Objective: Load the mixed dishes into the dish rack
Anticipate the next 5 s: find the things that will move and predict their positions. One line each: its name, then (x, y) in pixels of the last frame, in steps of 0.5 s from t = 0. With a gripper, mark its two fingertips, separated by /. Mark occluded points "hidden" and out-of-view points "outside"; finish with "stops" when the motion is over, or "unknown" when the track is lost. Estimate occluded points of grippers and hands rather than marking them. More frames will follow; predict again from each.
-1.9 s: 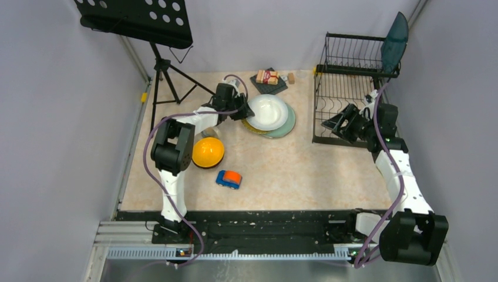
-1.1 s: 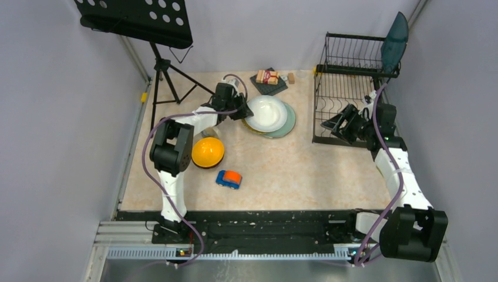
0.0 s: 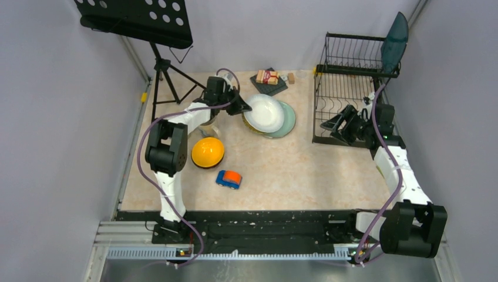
white fluted plate: (264, 113) (265, 115) (267, 109) (268, 106) (269, 107) (270, 109) (270, 106) (270, 100) (269, 93) (272, 93) (280, 91)
robot's left gripper: (250, 108)/(250, 108) (251, 111)/(251, 111) (253, 104)/(253, 104) (253, 102)/(253, 102) (254, 102)/(254, 102) (255, 105)/(255, 105) (253, 104)/(253, 104) (253, 98)/(253, 98) (251, 90)/(251, 90) (254, 92)/(254, 92) (263, 90)/(263, 90)
robot's right gripper: (322, 125)/(330, 133) (322, 125)/(330, 133) (318, 122)/(328, 133) (320, 121)/(332, 134) (326, 116)/(337, 131) (331, 107)/(345, 124) (333, 119)/(352, 134) (330, 121)/(349, 134) (316, 97)/(329, 107) (302, 108)/(311, 114) (290, 100)/(299, 107)

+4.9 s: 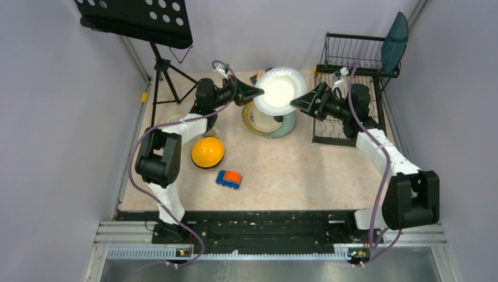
robot's right gripper: (291, 102)/(300, 109) (281, 95)/(287, 102) (282, 92)/(287, 98) (284, 91)/(288, 97) (286, 94)/(288, 97) (285, 95)/(289, 99) (285, 95)/(289, 99) (285, 94)/(288, 98) (287, 97)/(290, 99) stops

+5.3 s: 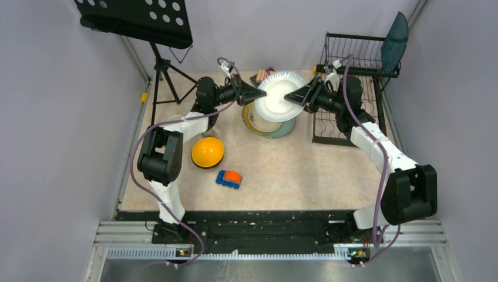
white fluted plate: (281, 97) (281, 100) (280, 101) (280, 100) (280, 99) (280, 99) (281, 100) (281, 100) (282, 102) (289, 96) (301, 83)
robot's left gripper: (266, 93)/(266, 93) (266, 95)/(266, 95) (266, 96)/(266, 96) (264, 95)/(264, 95) (265, 93)/(265, 93) (265, 94)/(265, 94) (266, 95)/(266, 95) (266, 94)/(266, 94) (266, 94)/(266, 93) (265, 100)/(268, 94) (253, 94)/(263, 91)
robot's right gripper: (285, 97)/(288, 100) (288, 94)/(297, 100) (295, 95)/(299, 97) (294, 94)/(298, 96) (292, 94)/(295, 96) (294, 97)/(296, 98) (294, 97)/(297, 99) (295, 95)/(298, 98) (298, 99)/(298, 99) (304, 96)/(304, 96) (318, 79)/(318, 79)

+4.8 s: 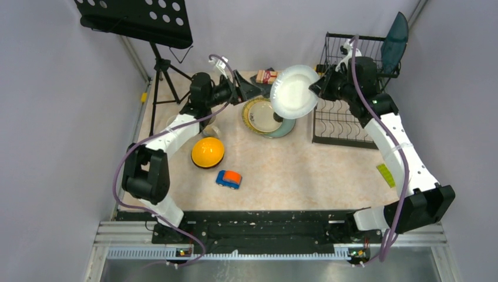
white fluted plate: (295, 92) (326, 60) hidden hidden hidden hidden hidden hidden hidden hidden hidden
robot's left gripper: (255, 94)/(264, 90) (252, 98)/(263, 96) (246, 105)/(260, 105) (242, 108)/(256, 110) stops
robot's right gripper: (312, 87)/(312, 87) (340, 54)/(340, 54) (371, 35)/(371, 35) (389, 28)/(390, 28) (397, 30)/(398, 30) (392, 34)/(393, 34) (390, 37)/(390, 37) (390, 39)/(391, 39) (390, 39)/(392, 39) (390, 40)/(396, 38) (384, 40)/(391, 38)

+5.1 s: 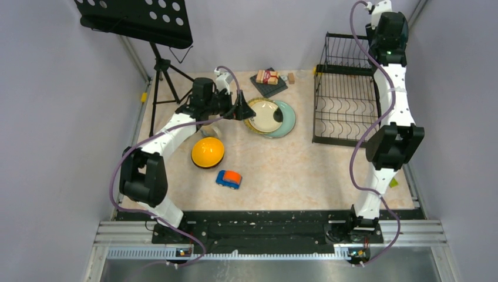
robot's left gripper: (241, 112)/(255, 114) (241, 111)/(255, 113) (241, 111)/(255, 113) (233, 108)/(250, 108) (231, 112)/(248, 112) (238, 116)/(253, 116) (241, 109)/(256, 109) (243, 113)/(257, 113) (247, 118)/(260, 118) (250, 120)/(261, 121) (254, 117)/(263, 117)
robot's right gripper: (380, 42)/(391, 39) (386, 43)/(399, 40) (381, 42)/(401, 38) (382, 24)/(405, 22) (359, 49)/(377, 52) (339, 77)/(349, 80) (310, 95)/(317, 97) (305, 100)/(313, 102) (303, 101)/(311, 104) stops

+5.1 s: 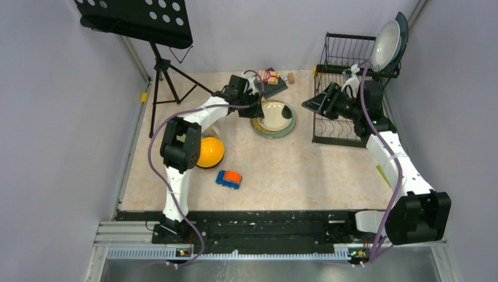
robot's left gripper: (255, 117)/(264, 117) (257, 119)/(265, 119) (258, 119)/(265, 119) (261, 120)/(267, 119) (263, 121)/(268, 119) (266, 120)/(269, 119) (267, 120)/(267, 119) (262, 119)/(262, 119) (261, 120)/(263, 119) (263, 120)/(263, 120) (263, 115)/(263, 115)
robot's right gripper: (303, 104)/(310, 107) (302, 105)/(309, 109) (302, 106)/(308, 110) (301, 106)/(308, 110) (301, 109)/(308, 113) (301, 108)/(308, 113) (301, 109)/(308, 114) (301, 109)/(307, 114) (300, 110)/(307, 115) (300, 110)/(307, 115) (298, 114)/(305, 119)

